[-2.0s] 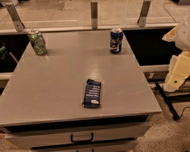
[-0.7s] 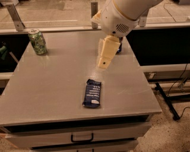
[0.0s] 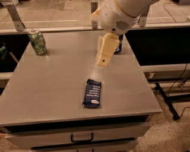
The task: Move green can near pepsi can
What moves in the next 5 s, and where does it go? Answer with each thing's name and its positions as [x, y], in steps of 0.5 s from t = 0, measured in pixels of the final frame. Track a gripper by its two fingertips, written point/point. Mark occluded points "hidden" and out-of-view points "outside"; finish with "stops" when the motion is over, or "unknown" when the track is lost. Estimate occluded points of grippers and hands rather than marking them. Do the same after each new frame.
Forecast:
green can: [38, 42] [38, 42] [38, 42] [38, 42] [38, 42] [38, 42] [38, 42] [38, 42] [38, 42] [43, 38] [53, 34]
robot gripper: [99, 67]/[91, 18] [69, 60]/[63, 12] [38, 55]/[37, 9] [37, 53]/[39, 8] [37, 56]/[43, 15] [35, 55]/[47, 20] [33, 53]/[51, 26] [28, 51]/[45, 29] [28, 45]/[37, 32] [35, 41]/[45, 29] [45, 37]/[55, 25]

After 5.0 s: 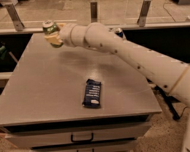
green can: [53, 34] [59, 33] [62, 30] [71, 24] [90, 18] [112, 16] [131, 15] [133, 23] [135, 31] [136, 39] [133, 46]
robot gripper: [45, 37]/[55, 25] [52, 36]/[62, 24] [54, 33]/[64, 20] [63, 28]/[74, 15] [82, 22]/[94, 9] [103, 18]/[117, 5] [122, 17]/[137, 4] [124, 25]/[138, 13] [127, 33]/[140, 22] [128, 41]/[140, 31] [126, 48]/[137, 37]

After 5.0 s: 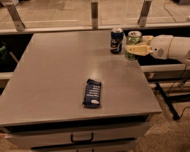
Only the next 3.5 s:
green can: [133, 46] [132, 46] [132, 46] [130, 47] [129, 47] stops
robot gripper: [126, 48]/[137, 37] [125, 49]/[136, 38] [125, 48]/[136, 38] [124, 49]/[134, 40] [123, 50]/[133, 40] [124, 52]/[136, 38] [131, 51]/[148, 28] [147, 30]/[163, 7]

